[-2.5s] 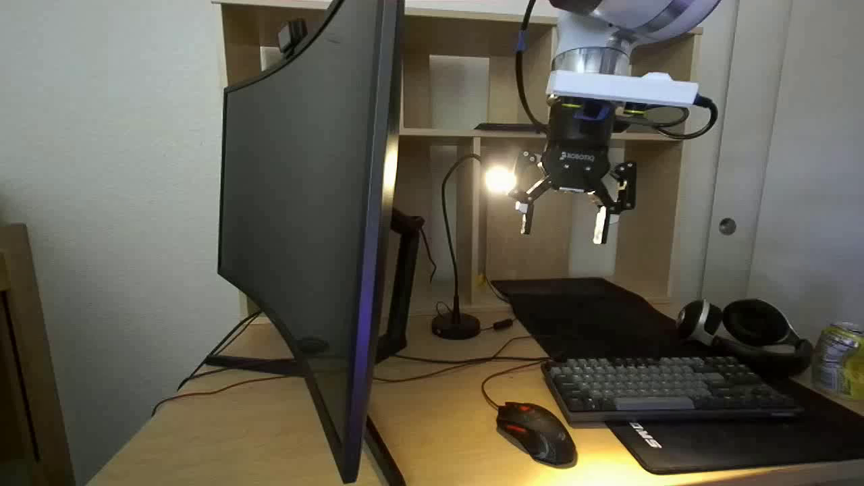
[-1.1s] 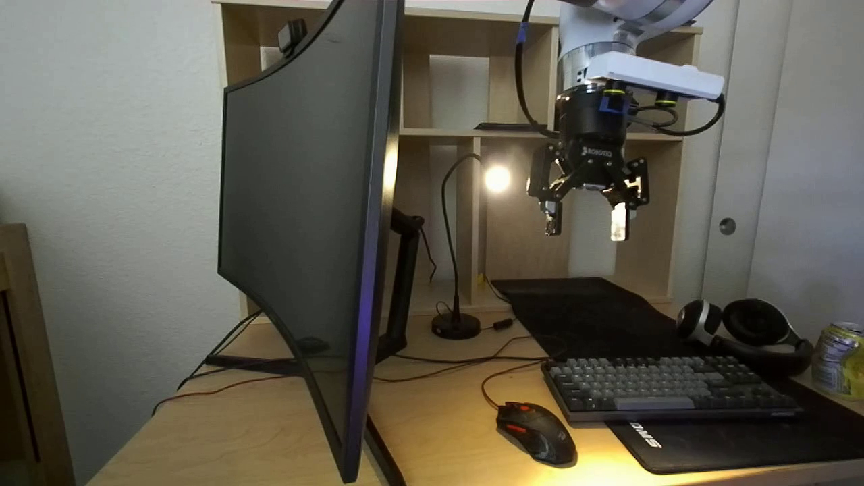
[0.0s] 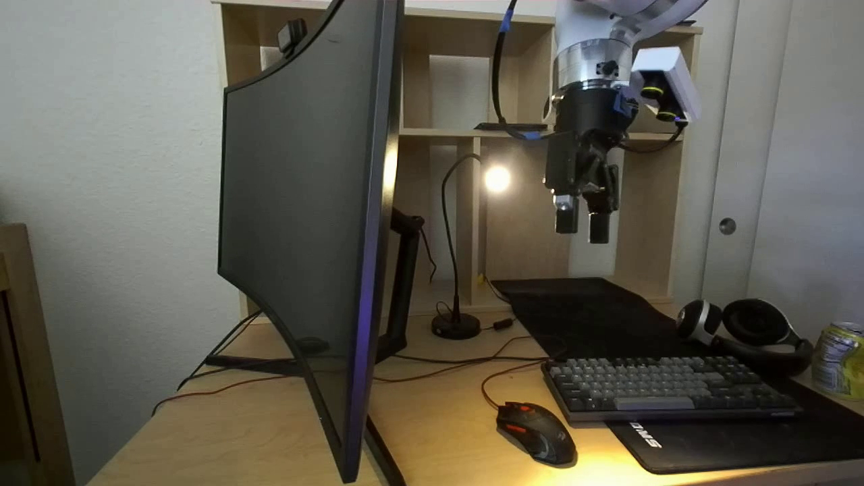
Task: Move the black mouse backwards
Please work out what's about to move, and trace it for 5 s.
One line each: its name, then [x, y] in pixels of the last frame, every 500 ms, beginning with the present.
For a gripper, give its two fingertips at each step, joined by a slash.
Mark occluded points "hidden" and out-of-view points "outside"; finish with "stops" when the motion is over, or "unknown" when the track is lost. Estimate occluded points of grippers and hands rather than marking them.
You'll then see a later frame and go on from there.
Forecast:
gripper: [595, 241]/[568, 233] [598, 241]/[573, 234] [611, 247]/[607, 226] [619, 246]/[618, 223] [619, 246]/[618, 223] [612, 281]/[607, 271] [604, 320]/[589, 330] [585, 304]/[567, 316] [570, 304]/[548, 311] [570, 304]/[548, 311] [569, 315]/[545, 327]

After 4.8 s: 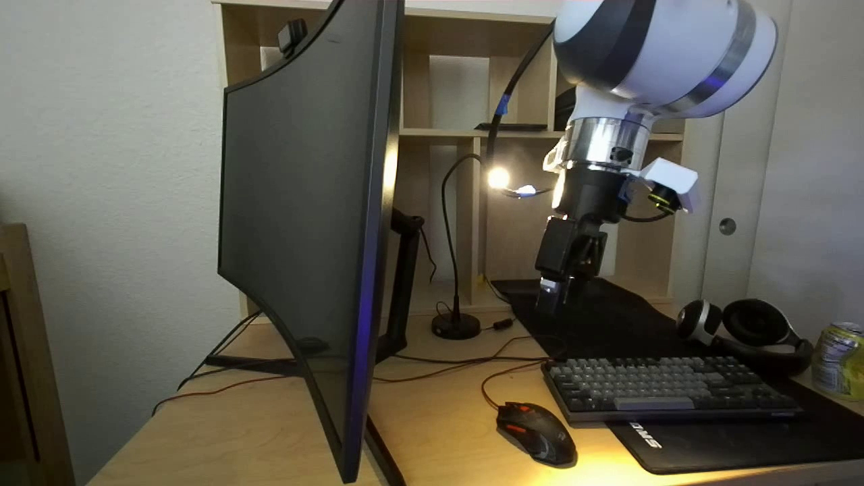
gripper: [570, 304]/[548, 311] [573, 362]/[546, 387] [576, 373]/[549, 401] [575, 368]/[546, 396] [597, 387]/[568, 417] [585, 375]/[554, 403] [585, 376]/[554, 403] [574, 389]/[540, 418] [576, 396]/[541, 424] [561, 404]/[526, 431] [564, 408]/[529, 435]

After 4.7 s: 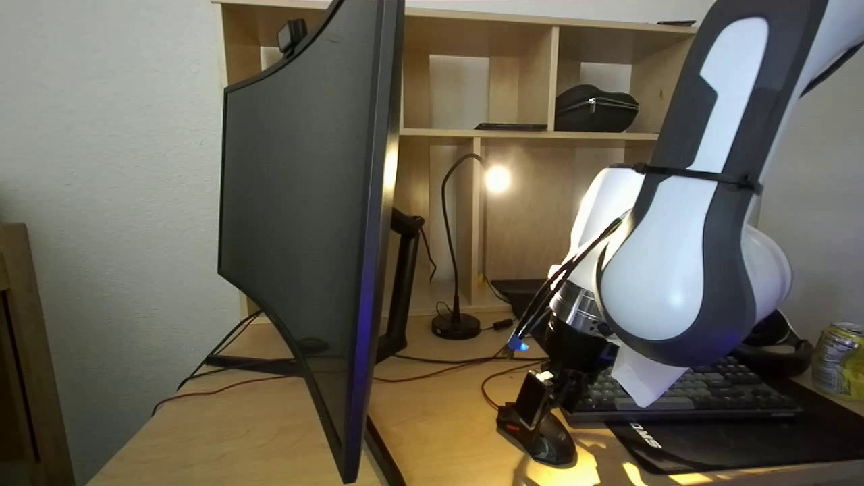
black wired mouse: [536, 433] [536, 433] [536, 433] [536, 433] [536, 433] [536, 433] [534, 434] [528, 436] [524, 431] [518, 441] [510, 448]
gripper: [561, 405]/[526, 433] [563, 407]/[528, 434] [557, 408]/[521, 436] [575, 407]/[539, 435] [575, 407]/[538, 435] [573, 401]/[536, 429] [550, 420]/[509, 449] [549, 419]/[512, 446] [543, 417]/[517, 435] [541, 421]/[514, 440] [529, 434]/[500, 451]

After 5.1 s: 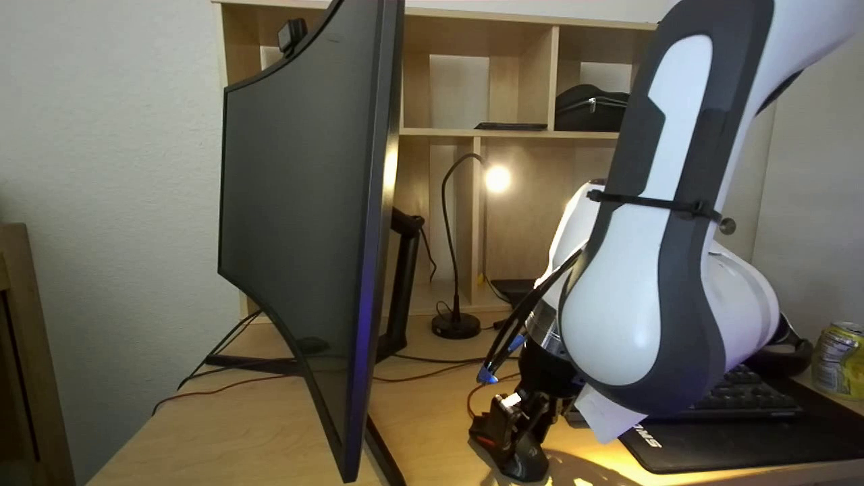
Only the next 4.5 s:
black wired mouse: [509, 448] [513, 447] [513, 447] [538, 380] [571, 323] [593, 276] [601, 257] [626, 281] [605, 323] [604, 320]
gripper: [530, 434]/[501, 451] [534, 433]/[505, 450] [534, 433]/[505, 450] [559, 395]/[528, 403] [604, 305]/[572, 303] [610, 283]/[578, 277] [616, 259]/[587, 250] [640, 282]/[614, 273] [617, 327]/[593, 317] [617, 333]/[587, 317]

